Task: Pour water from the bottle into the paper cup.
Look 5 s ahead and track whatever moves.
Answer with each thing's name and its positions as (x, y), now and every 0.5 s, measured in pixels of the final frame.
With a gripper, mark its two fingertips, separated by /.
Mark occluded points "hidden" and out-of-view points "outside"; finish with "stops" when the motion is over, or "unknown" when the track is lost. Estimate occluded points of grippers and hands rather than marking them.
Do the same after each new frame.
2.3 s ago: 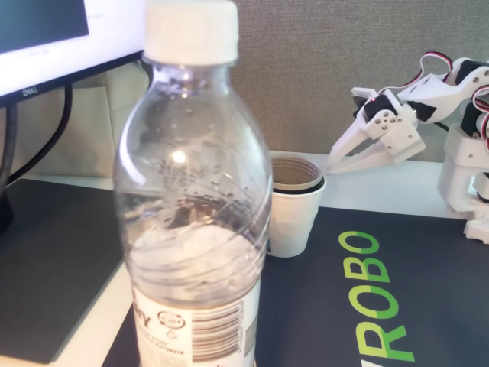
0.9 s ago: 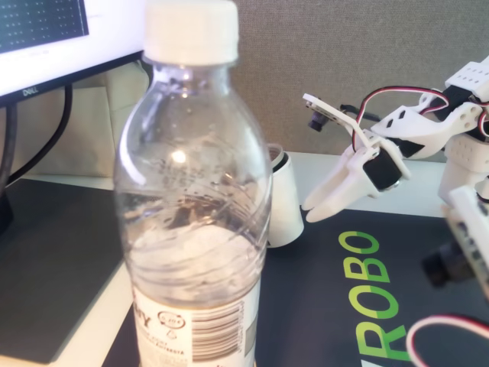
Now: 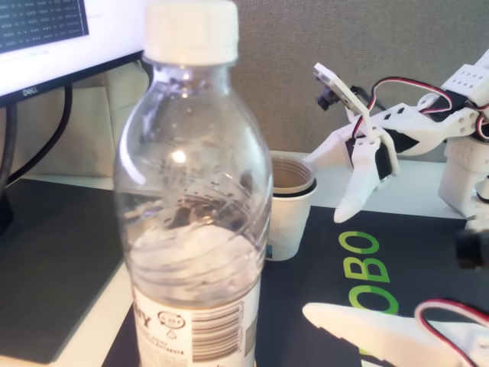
clear plastic water bottle: (194, 222) (193, 222) (181, 202) (167, 177) (149, 144) (130, 109) (115, 80) (116, 76) (118, 72) (121, 84) (121, 93)
white paper cup: (282, 207) (281, 205) (274, 198) (266, 190) (263, 192) (262, 196) (263, 200) (270, 203) (278, 205) (241, 191) (227, 191)
left gripper: (304, 310)/(325, 365) (245, 276)/(216, 365) (209, 213)/(166, 258) (178, 144)/(130, 121) (163, 131)/(123, 68) (151, 132)/(125, 37) (142, 133)/(128, 13) (146, 134)/(135, 19) (149, 136)/(142, 24) (154, 148)/(149, 41) (155, 155)/(151, 50)
right gripper: (338, 220)/(303, 161) (289, 244)/(273, 178) (272, 241)/(260, 186) (262, 231)/(251, 190) (260, 234)/(248, 195) (259, 239)/(246, 201) (261, 244)/(246, 205) (272, 248)/(253, 208) (282, 252)/(259, 210) (237, 231)/(224, 195) (220, 229)/(211, 194)

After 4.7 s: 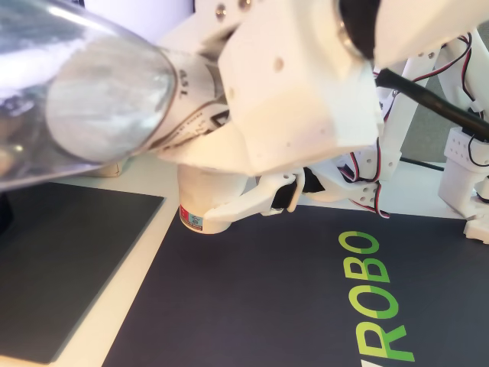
clear plastic water bottle: (122, 93) (121, 93) (109, 121) (115, 118) (118, 118) (118, 124) (119, 129) (120, 132) (122, 135) stops
white paper cup: (214, 180) (235, 197) (258, 187) (280, 192) (292, 196) (286, 197) (281, 198) (279, 196) (277, 194) (276, 191) (275, 188)
left gripper: (156, 155)/(151, 50) (155, 155)/(151, 50) (138, 170)/(131, 73) (147, 165)/(140, 71) (154, 163)/(145, 71) (155, 166)/(144, 73) (157, 169)/(144, 75) (160, 172)/(145, 76) (163, 175)/(147, 78) stops
right gripper: (205, 216)/(199, 183) (231, 238)/(220, 200) (251, 227)/(240, 191) (279, 233)/(261, 196) (294, 237)/(271, 199) (287, 237)/(266, 199) (281, 237)/(261, 199) (279, 235)/(260, 197) (277, 233)/(258, 196) (275, 229)/(257, 192) (274, 225)/(256, 189)

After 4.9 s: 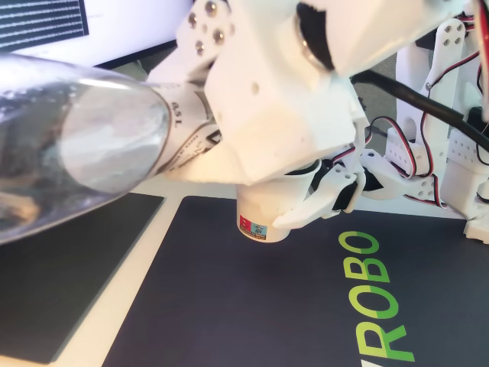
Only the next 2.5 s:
white paper cup: (274, 187) (280, 189) (285, 190) (290, 191) stops
right gripper: (273, 225)/(255, 189) (279, 226)/(260, 190) (286, 228)/(266, 191) (291, 229)/(270, 192) stops

